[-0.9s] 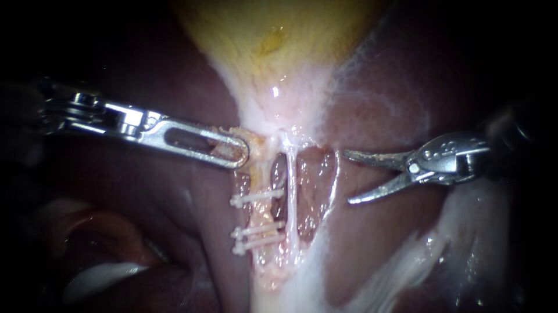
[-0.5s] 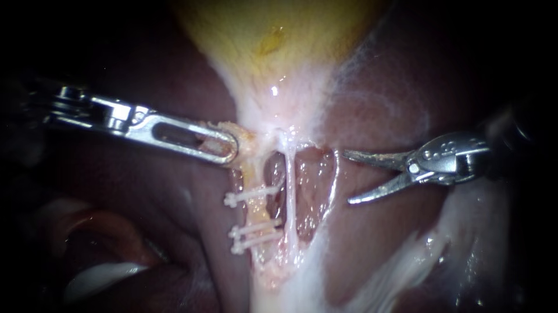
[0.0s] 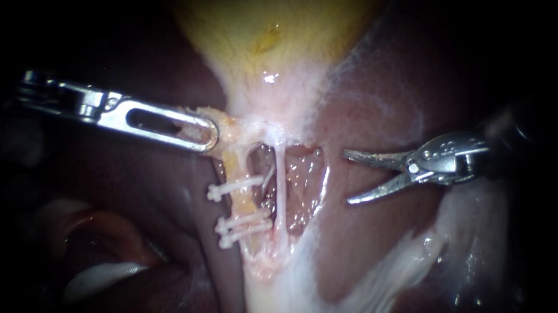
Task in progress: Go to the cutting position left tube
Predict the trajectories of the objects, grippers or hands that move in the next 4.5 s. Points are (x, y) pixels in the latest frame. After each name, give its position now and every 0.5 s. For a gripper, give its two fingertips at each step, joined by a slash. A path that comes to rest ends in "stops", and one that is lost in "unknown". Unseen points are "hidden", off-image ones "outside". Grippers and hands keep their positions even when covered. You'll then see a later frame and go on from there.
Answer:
right gripper: (344, 153)/(347, 202) (312, 175)/(317, 221) (288, 175)/(290, 221) (265, 182)/(266, 225) (247, 184)/(247, 227) (237, 185)/(234, 226) (231, 187)/(225, 222) (227, 190)/(219, 223) (215, 192)/(203, 223) (209, 191)/(195, 221)

